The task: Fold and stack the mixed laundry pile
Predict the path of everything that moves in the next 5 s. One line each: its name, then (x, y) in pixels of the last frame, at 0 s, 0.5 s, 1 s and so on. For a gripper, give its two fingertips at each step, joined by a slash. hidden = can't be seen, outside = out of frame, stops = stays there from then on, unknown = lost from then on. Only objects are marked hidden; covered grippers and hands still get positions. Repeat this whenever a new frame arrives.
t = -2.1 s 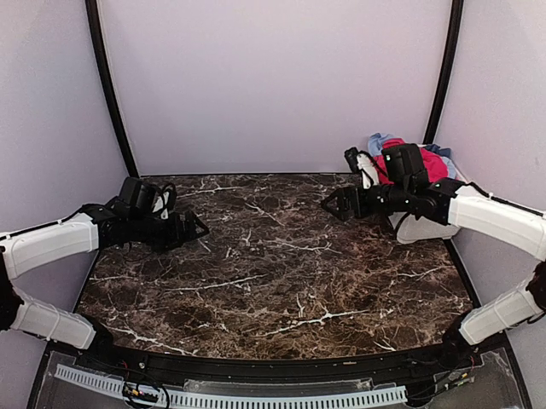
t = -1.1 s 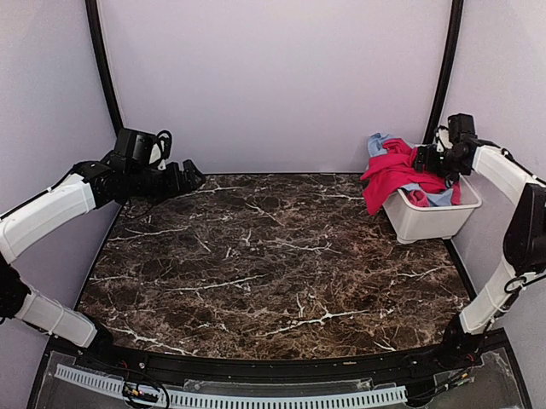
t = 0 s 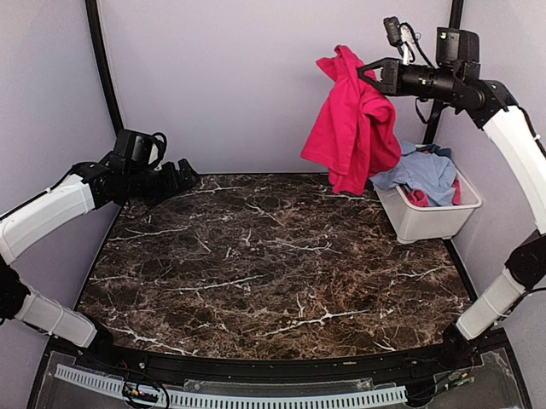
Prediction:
red t-shirt: (354, 126) (260, 168) (263, 289) (263, 289) (263, 289) (263, 289) (263, 289) (263, 286) (267, 280) (286, 265) (289, 266)
robot's left gripper: (170, 193)/(198, 178) (142, 186)/(168, 165) (162, 203)/(188, 188) (202, 252)/(221, 247) (205, 261)/(221, 257) (203, 266)/(219, 261) (203, 268)/(219, 262) (201, 280)/(218, 275) (204, 301)/(221, 297) (221, 292)/(222, 292) (176, 235)/(185, 232)
robot's right gripper: (355, 72)/(356, 72) (278, 100)/(280, 99) (312, 206)/(336, 203) (280, 265)/(298, 258) (283, 294)/(294, 289) (289, 304)/(298, 301) (289, 306)/(298, 303) (288, 302)/(288, 302) (300, 228)/(300, 228) (341, 197)/(341, 197) (370, 189)/(370, 189)

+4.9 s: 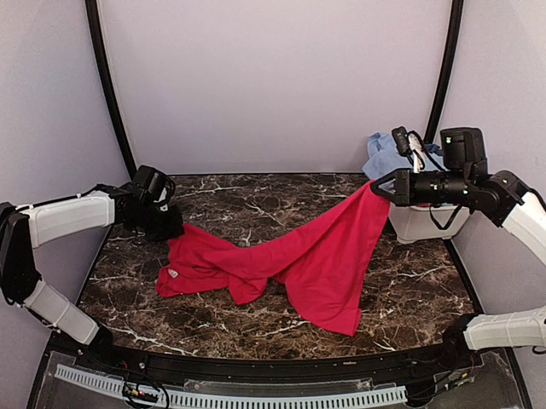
red t-shirt: (289, 265) (286, 271) (288, 268) (288, 268) (288, 265) (279, 257) (257, 259) (248, 275) (248, 276) (249, 279) (249, 280)
robot's left gripper: (179, 233)/(183, 232) (193, 245)/(214, 247) (229, 301)/(246, 312) (250, 296)/(267, 309) (241, 306)/(242, 307) (164, 167)/(164, 167) (149, 204)/(149, 204) (163, 237)/(164, 237) (167, 242)/(167, 242) stops
robot's right gripper: (371, 186)/(371, 186) (361, 207)/(361, 207) (362, 197)/(362, 197) (361, 197)/(361, 197) (361, 200)/(362, 200) (356, 182)/(356, 182) (313, 261)/(314, 261) (295, 310)/(301, 305) (293, 327)/(305, 315) (292, 335)/(302, 325) (291, 345)/(303, 330)

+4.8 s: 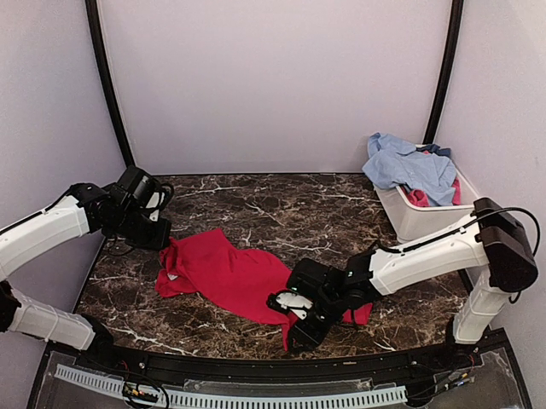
robot's left gripper: (167, 243)/(168, 243) (167, 243)/(168, 243) (167, 243)/(168, 243) (157, 229)/(157, 229) (157, 224)/(157, 224) (158, 226)/(158, 226) (160, 229)/(161, 229) (163, 229)/(163, 229) (167, 230)/(168, 230) (168, 230)/(169, 230) (162, 228)/(162, 228)
robot's right gripper: (290, 349)/(300, 336) (284, 349)/(296, 333) (279, 340)/(284, 335) (318, 273)/(319, 273) (272, 333)/(288, 317) (261, 353)/(277, 339) (291, 337)/(292, 336) (313, 305)/(314, 304) (303, 326)/(307, 322) (297, 332)/(308, 319) (309, 306)/(309, 305)

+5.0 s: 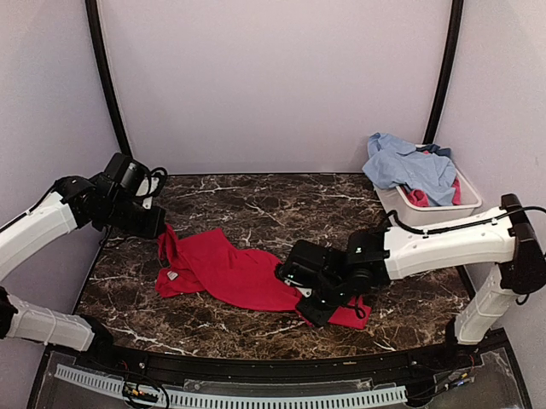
red t-shirt: (249, 276) (265, 241) (264, 147) (260, 135) (266, 175) (260, 165) (262, 167) (263, 196) (262, 217) stops
robot's left gripper: (163, 228)/(164, 229) (143, 187)/(144, 187) (161, 82)/(161, 82) (136, 55)/(136, 55) (124, 131)/(124, 131) (141, 115)/(142, 115) (129, 60)/(131, 60) (168, 211)/(170, 211) (170, 241)/(186, 240) (181, 250)/(194, 249) (178, 250)/(178, 250)
robot's right gripper: (307, 310)/(308, 309) (353, 187)/(354, 187) (350, 58)/(351, 58) (357, 41)/(358, 41) (364, 120)/(365, 120) (344, 88)/(344, 87) (359, 39)/(359, 38) (342, 216)/(342, 216) (354, 225)/(355, 225) (357, 231)/(358, 230) (360, 222)/(361, 222)

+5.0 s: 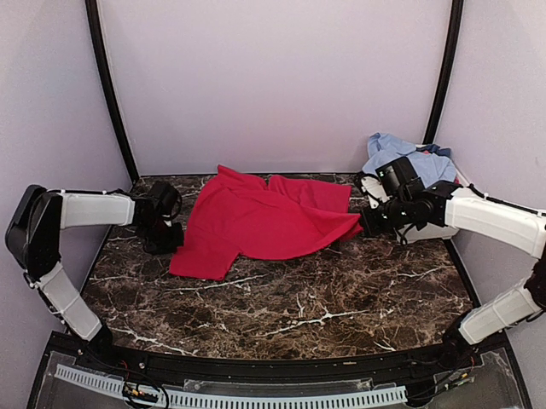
red t-shirt: (261, 219) (247, 231) (249, 257) (249, 264) stops
robot's left gripper: (175, 249)/(175, 249) (137, 244)/(138, 244) (121, 274)/(123, 273) (111, 270)/(132, 258) (170, 204)/(191, 197) (177, 210)/(194, 205) (160, 227)/(176, 222) (161, 187)/(179, 178) (179, 177)/(196, 169) (193, 175)/(210, 170) (195, 185)/(212, 181)
robot's right gripper: (360, 222)/(361, 222) (360, 233)/(362, 233) (358, 278)/(370, 273) (359, 273)/(391, 261) (328, 229)/(356, 223) (319, 226)/(344, 220) (311, 222)/(334, 216) (319, 199)/(340, 193) (342, 200)/(356, 194) (348, 210)/(362, 202) (347, 217)/(362, 208)

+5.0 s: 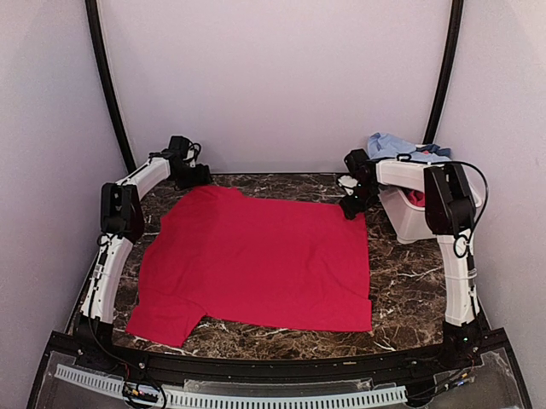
robot's left gripper: (195, 185)/(212, 181) (192, 188)/(203, 186) (185, 187)/(186, 187) (191, 176)/(205, 172) (195, 191)/(211, 189) (193, 193)/(193, 193) (176, 192)/(183, 191) (173, 193)/(190, 190) (174, 192)/(191, 190) (172, 192)/(191, 189) (168, 192)/(190, 188)
robot's right gripper: (347, 217)/(363, 207) (335, 205)/(353, 198) (331, 207)/(348, 200) (331, 207)/(348, 200) (331, 206)/(348, 199) (331, 206)/(348, 199) (331, 207)/(348, 199) (329, 203)/(345, 196) (333, 199)/(350, 194) (334, 196)/(348, 195) (338, 197)/(339, 197)

